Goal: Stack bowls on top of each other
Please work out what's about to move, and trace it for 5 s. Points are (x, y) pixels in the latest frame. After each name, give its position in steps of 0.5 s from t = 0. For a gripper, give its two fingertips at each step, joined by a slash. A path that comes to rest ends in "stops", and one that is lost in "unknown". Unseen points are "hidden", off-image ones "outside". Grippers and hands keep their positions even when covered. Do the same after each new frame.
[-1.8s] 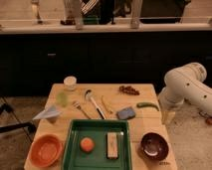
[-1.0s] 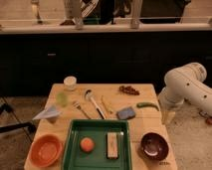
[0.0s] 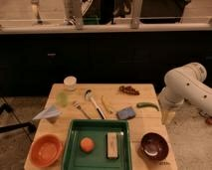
robot's right gripper: (164, 124)/(158, 99) (164, 124)/(158, 99) (164, 124)/(158, 99) (164, 124)/(158, 99) (164, 123)/(158, 99) (163, 127)/(156, 104) (161, 132)/(155, 109) (160, 134)/(155, 111) (159, 135)/(155, 112) (155, 139)/(153, 117) (154, 141)/(154, 119)

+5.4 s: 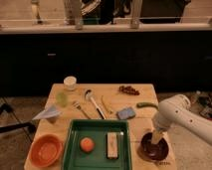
dark purple bowl: (155, 147) (155, 147) (155, 147) (156, 146) (157, 146) (156, 142) (153, 139) (148, 137) (143, 135) (137, 136) (135, 136)
robot's right gripper: (153, 143)/(152, 120) (153, 144)/(149, 121) (152, 139)/(149, 128) (152, 134)/(151, 132) (153, 133)/(152, 131) (153, 129)/(152, 127) (152, 124)/(152, 123) (151, 120)/(150, 118) (140, 119)/(140, 118) (132, 120)/(131, 118) (132, 120)/(131, 118)

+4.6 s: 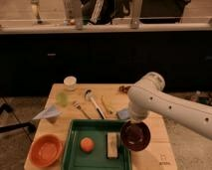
dark purple bowl: (135, 136) (135, 136) (128, 131) (113, 130) (98, 128) (88, 128) (85, 128) (81, 129) (64, 133) (55, 138) (50, 143)
robot's right gripper: (132, 120)/(132, 119) (132, 120)/(131, 118) (126, 116)/(125, 114) (113, 112)/(113, 110) (97, 111)/(97, 110) (83, 113)/(83, 112) (83, 113)/(83, 112) (82, 113)/(82, 112) (63, 117)/(63, 115) (53, 123)/(53, 122) (50, 128)/(50, 127)

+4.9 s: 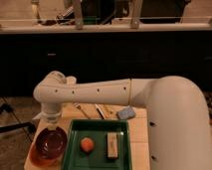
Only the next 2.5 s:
dark purple bowl: (51, 143) (44, 145) (41, 147) (42, 147) stops
robot's right gripper: (51, 127)/(51, 126) (42, 131)/(42, 129) (39, 133)/(39, 131) (40, 133)/(40, 131) (41, 133)/(41, 131) (41, 136)/(41, 130)

